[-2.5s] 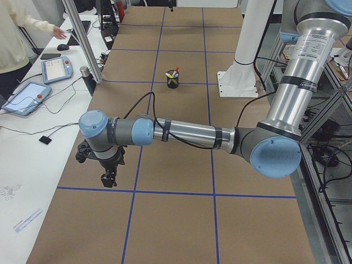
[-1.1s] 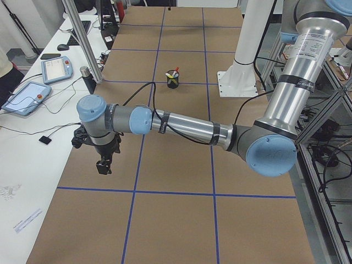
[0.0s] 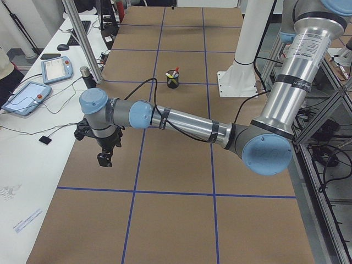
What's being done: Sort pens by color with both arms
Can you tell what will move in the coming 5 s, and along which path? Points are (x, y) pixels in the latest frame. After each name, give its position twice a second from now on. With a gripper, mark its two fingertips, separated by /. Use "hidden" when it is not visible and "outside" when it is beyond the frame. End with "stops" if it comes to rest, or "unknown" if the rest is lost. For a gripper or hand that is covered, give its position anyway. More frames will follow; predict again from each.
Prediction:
robot's right gripper: (173, 11)/(175, 6) (173, 10)/(175, 6) (163, 9)/(165, 4) (154, 15)/(156, 10) (152, 30)/(157, 25) (165, 46)/(167, 40) (173, 54)/(177, 48) (175, 59)/(183, 53) (175, 67)/(184, 61) (173, 71)/(182, 65) (172, 73)/(179, 67)

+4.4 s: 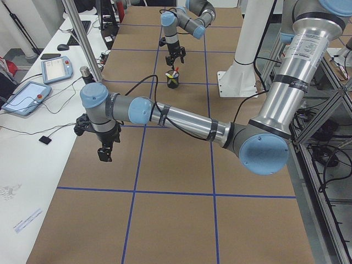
robot's right gripper: (174, 70)/(182, 64) (172, 72)/(180, 67) (173, 74)/(180, 69) (176, 75)/(181, 71) (175, 76)/(180, 72) stops

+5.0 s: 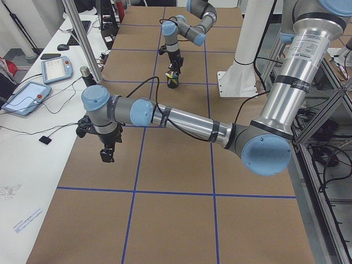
blue pen: (173, 78) (171, 72) (170, 61) (167, 55) (166, 57) (167, 64) hidden hidden hidden hidden hidden
robot's left gripper: (112, 161)/(120, 143) (111, 157)/(119, 139) (111, 154)/(119, 136) (110, 147)/(117, 130) (114, 115)/(114, 99) (123, 98)/(121, 83) (125, 93)/(123, 79) (124, 94)/(123, 79) (127, 92)/(125, 79) (130, 88)/(127, 75) (138, 78)/(133, 67)
robot's right gripper: (178, 76)/(179, 74) (173, 69)/(175, 68) (174, 55)/(176, 55) (171, 50)/(173, 49) (170, 54)/(172, 53) (171, 62)/(172, 61) (171, 66)/(172, 65) (171, 65)/(172, 64) (171, 59)/(172, 58) (162, 45)/(163, 44) (152, 34)/(152, 33)

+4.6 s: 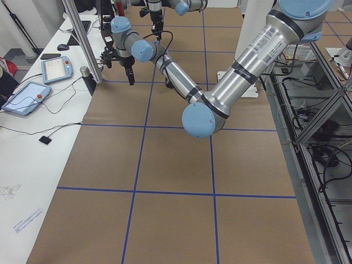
blue pen: hidden hidden (133, 46) (136, 51) (138, 57) (141, 61) (144, 65) stops
white marker with red cap: hidden hidden (173, 75) (173, 75) (173, 75) (173, 75) (173, 75) (172, 70) (171, 66) (161, 62) (150, 59)
robot's left gripper: (132, 85)/(128, 73) (142, 75)/(136, 65) (163, 71)/(156, 63) (179, 73)/(172, 66) (182, 72)/(176, 66) (179, 73)/(173, 68) (177, 73)/(174, 70) (176, 71)/(175, 70) (177, 62)/(176, 61) (172, 51)/(171, 49) (156, 50)/(155, 48)
robot's right gripper: (159, 42)/(160, 41) (150, 36)/(150, 35) (140, 44)/(140, 43) (142, 51)/(143, 49) (145, 57)/(145, 56) (147, 60)/(147, 58) (143, 56)/(145, 51) (141, 41)/(145, 36) (137, 31)/(142, 27) (138, 23)/(143, 17) (145, 17)/(147, 9)

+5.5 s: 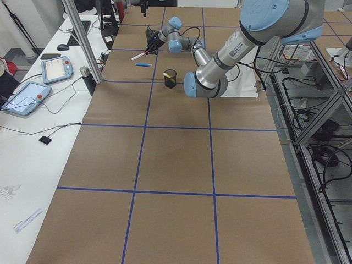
white marker with red cap: (139, 56) (139, 66) (140, 70) stops
robot's left gripper: (146, 55)/(146, 53) (143, 57)/(142, 55) (145, 54)/(144, 44) (145, 53)/(145, 43) (151, 71)/(151, 60) (151, 96)/(152, 85) (145, 121)/(149, 109) (146, 140)/(151, 127) (145, 144)/(150, 130) stops
robot's right gripper: (145, 18)/(147, 11) (144, 19)/(146, 13) (144, 20)/(146, 13) (144, 26)/(147, 19) (141, 32)/(148, 26) (152, 52)/(155, 44) (160, 61)/(159, 52) (163, 72)/(161, 65) (166, 73)/(163, 67) stops

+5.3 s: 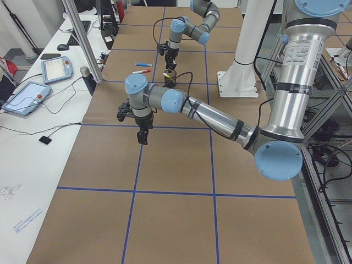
robot's left gripper: (145, 144)/(151, 129) (146, 145)/(151, 130) (146, 144)/(151, 130) (145, 144)/(151, 129) (145, 144)/(151, 129) (145, 144)/(151, 129) (145, 144)/(150, 129) (143, 133)/(147, 118) (139, 104)/(140, 90) (145, 76)/(144, 64) (156, 72)/(155, 61)
robot's right gripper: (169, 74)/(167, 70) (169, 74)/(167, 71) (168, 75)/(166, 72) (165, 76)/(164, 73) (165, 76)/(163, 73) (165, 76)/(163, 73) (165, 75)/(164, 74) (163, 66)/(162, 65) (156, 48)/(155, 47) (134, 35)/(134, 34) (121, 38)/(121, 37)

